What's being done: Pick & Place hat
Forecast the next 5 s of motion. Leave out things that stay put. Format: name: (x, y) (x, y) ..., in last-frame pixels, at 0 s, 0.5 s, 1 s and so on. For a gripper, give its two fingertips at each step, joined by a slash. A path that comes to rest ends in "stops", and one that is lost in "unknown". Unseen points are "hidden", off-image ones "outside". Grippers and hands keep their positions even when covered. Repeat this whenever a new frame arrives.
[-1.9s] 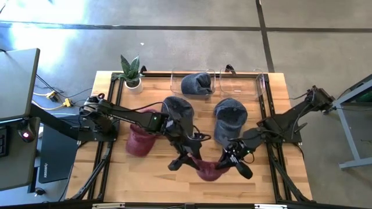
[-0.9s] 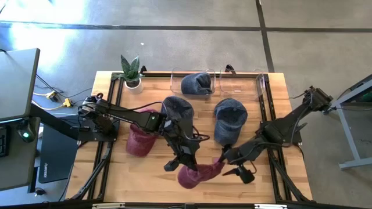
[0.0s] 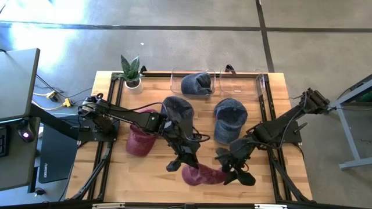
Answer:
maroon baseball cap: (204, 175) (203, 170) (217, 144) (230, 121) (233, 107) (236, 93) (238, 85) (238, 84) (238, 84) (239, 84) (241, 82)
robot's left gripper: (199, 169)/(199, 169) (199, 168)/(199, 168) (203, 154)/(202, 157) (194, 121)/(195, 126) (192, 117)/(192, 121) (188, 115)/(187, 120) (188, 105)/(189, 110) (194, 101)/(194, 106) (195, 101)/(195, 105) (199, 99)/(200, 104) (199, 102)/(200, 106)
robot's right gripper: (226, 185)/(223, 180) (213, 177)/(210, 170) (217, 169)/(217, 168) (238, 100)/(239, 100) (250, 70)/(251, 70) (237, 64)/(237, 64) (244, 77)/(245, 76) (244, 78)/(249, 76) (245, 77)/(247, 76) (249, 94)/(249, 94) (237, 64)/(237, 64)

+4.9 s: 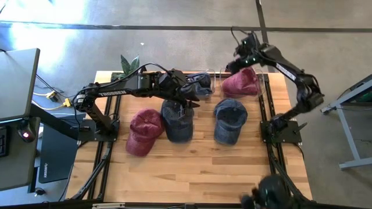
blue denim cap: (230, 121) (230, 121) (230, 121) (230, 121) (230, 121) (230, 121) (226, 111) (223, 101) (219, 112) (214, 139) (214, 145)
robot's left gripper: (199, 101)/(200, 106) (199, 102)/(200, 106) (199, 101)/(200, 106) (199, 102)/(200, 106) (188, 105)/(189, 109) (187, 105)/(188, 110) (188, 106)/(188, 111) (188, 107)/(188, 112) (187, 113)/(186, 118) (184, 120)/(183, 124) (189, 133)/(189, 137)
robot's right gripper: (236, 65)/(236, 65) (249, 79)/(249, 79) (249, 74)/(249, 74) (249, 73)/(249, 73) (233, 94)/(233, 94) (238, 114)/(240, 104) (232, 112)/(233, 107) (226, 112)/(226, 112) (222, 125)/(222, 124) (218, 158)/(219, 156) (227, 165)/(228, 158)

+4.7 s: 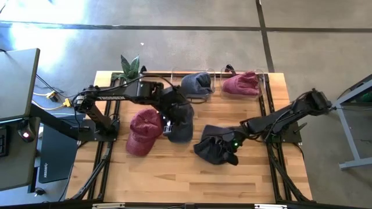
robot's left gripper: (185, 123)/(184, 128) (198, 143)/(199, 147) (212, 153)/(213, 157) (195, 156)/(196, 159) (210, 143)/(211, 147) (197, 149)/(198, 153) (210, 149)/(210, 153) (207, 150)/(208, 154) (201, 150)/(201, 154) (205, 146)/(206, 151) (204, 150)/(204, 154)
robot's right gripper: (220, 163)/(219, 158) (233, 167)/(234, 160) (225, 153)/(227, 150) (228, 151)/(228, 151) (228, 152)/(228, 152) (229, 147)/(230, 146) (230, 147)/(230, 147) (232, 148)/(232, 147) (237, 152)/(239, 147) (238, 169)/(237, 163) (228, 168)/(226, 163)

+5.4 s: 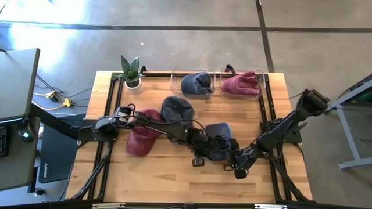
blue denim cap: (218, 143) (219, 143) (224, 153) (227, 158) (229, 163) (229, 171) (217, 154) (214, 126) (214, 97) (200, 74) (191, 70)
robot's left gripper: (204, 150)/(204, 154) (204, 150)/(205, 154) (203, 145)/(204, 149) (216, 144)/(216, 149) (231, 151)/(227, 161) (226, 162)/(222, 169) (197, 144)/(196, 148) (188, 117)/(187, 121) (178, 98)/(179, 101) (173, 82)/(174, 85) (165, 75)/(166, 78)
robot's right gripper: (223, 165)/(221, 160) (220, 161)/(219, 156) (226, 170)/(226, 170) (229, 166)/(228, 165) (235, 161)/(234, 160) (238, 165)/(237, 164) (227, 149)/(227, 148) (218, 125)/(218, 124) (219, 83)/(219, 83) (198, 59)/(198, 59) (187, 62)/(187, 62)

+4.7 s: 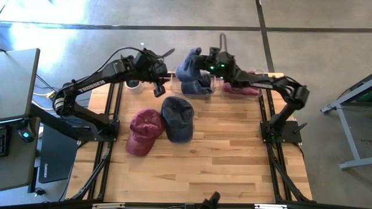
blue denim cap: (190, 66) (191, 72) (191, 76) (192, 80) (192, 82) (192, 82) (193, 84) (194, 85) stops
robot's right gripper: (190, 55)/(190, 55) (185, 65)/(185, 65) (185, 75)/(185, 75) (198, 78)/(199, 78) (200, 77)/(203, 78) (193, 59)/(194, 59) (197, 75)/(197, 75) (205, 75)/(205, 75) (195, 92)/(195, 92) (203, 96)/(203, 96) (195, 79)/(195, 79)

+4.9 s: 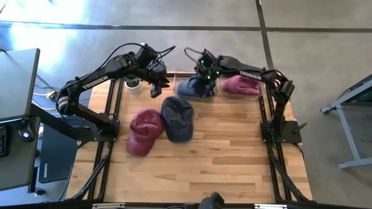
dark gray baseball cap: (178, 119) (178, 119) (178, 119) (178, 119) (179, 120) (183, 127) (188, 133) (192, 138) (190, 140) (187, 141) (184, 141)
dark red baseball cap: (144, 132) (144, 132) (144, 132) (144, 132) (144, 133) (145, 138) stops
robot's left gripper: (169, 83)/(169, 86) (168, 83)/(169, 86) (163, 92)/(164, 95) (167, 98)/(168, 100) (165, 102)/(171, 106) (171, 110)/(171, 110) (169, 112)/(173, 116) (180, 122)/(180, 122) (196, 110)/(196, 110) (191, 139)/(190, 140) (177, 139)/(176, 142)
robot's right gripper: (196, 86)/(196, 86) (206, 80)/(206, 80) (204, 77)/(204, 77) (205, 119)/(206, 119) (214, 131)/(215, 130) (215, 131)/(215, 130) (215, 126)/(215, 126) (213, 123)/(214, 123) (215, 118)/(215, 117) (219, 116)/(219, 115) (213, 139)/(213, 135)

